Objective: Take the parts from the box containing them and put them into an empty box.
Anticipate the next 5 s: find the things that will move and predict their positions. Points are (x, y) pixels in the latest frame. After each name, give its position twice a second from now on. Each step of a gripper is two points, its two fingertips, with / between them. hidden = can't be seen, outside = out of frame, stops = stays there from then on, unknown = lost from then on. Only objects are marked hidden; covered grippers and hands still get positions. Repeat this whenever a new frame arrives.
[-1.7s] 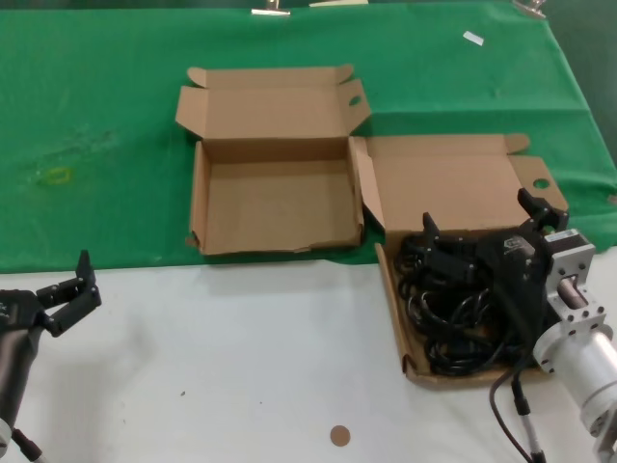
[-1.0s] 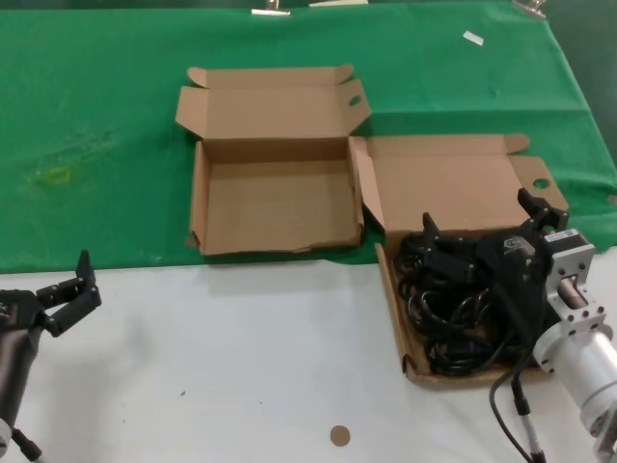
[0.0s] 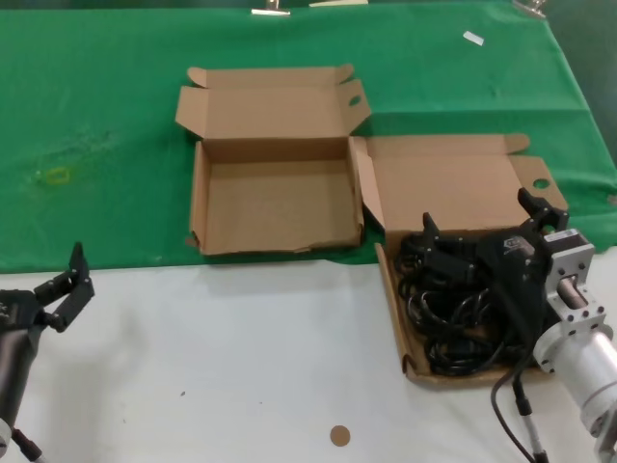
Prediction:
bundled black power cord: (476, 293) (476, 293) (476, 293) (476, 293) (476, 293) (476, 293) (476, 293) (476, 292) (475, 291) (474, 273) (436, 212)
robot's left gripper: outside/(80, 247) (2, 247)/(68, 243) (26, 241)/(48, 239) (33, 240)/(42, 239) stops
robot's right gripper: (431, 220)/(522, 196) (434, 229)/(525, 196) (440, 241)/(521, 184) (462, 252)/(521, 171) (510, 311)/(532, 214) (531, 333)/(518, 237) (510, 319)/(490, 233) (498, 313)/(482, 254) (493, 304)/(485, 275) (493, 274)/(490, 258) (456, 215)/(453, 198)

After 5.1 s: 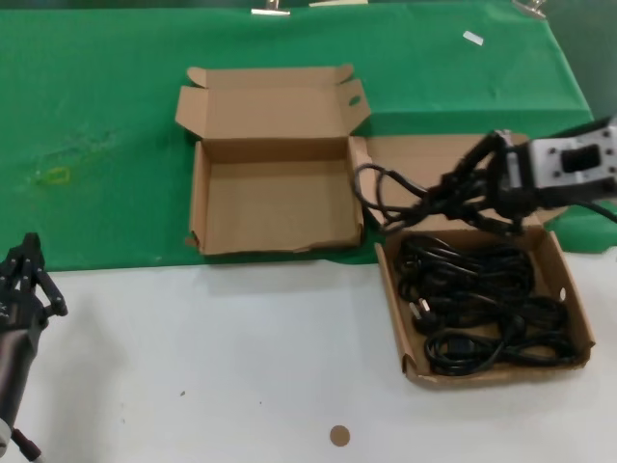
bundled black power cord: (427, 200) (346, 186) (288, 173) (278, 167) (280, 178) stops
robot's left gripper: (34, 239)/(41, 239) (34, 239)/(41, 239) (34, 239)/(41, 239) (34, 239)/(41, 239) (34, 239)/(41, 239) (33, 240)/(41, 239) (21, 242)/(52, 240) (4, 246)/(67, 242) outside/(83, 249) outside/(87, 251) outside/(87, 251)
robot's right gripper: (439, 209)/(436, 192) (347, 193)/(344, 177) (297, 180)/(295, 166) (291, 167)/(289, 153) (291, 162)/(288, 137) (288, 177)/(285, 122) (273, 197)/(289, 124) (282, 207)/(324, 134) (318, 211)/(382, 152) (377, 216)/(458, 176) (432, 220)/(522, 197)

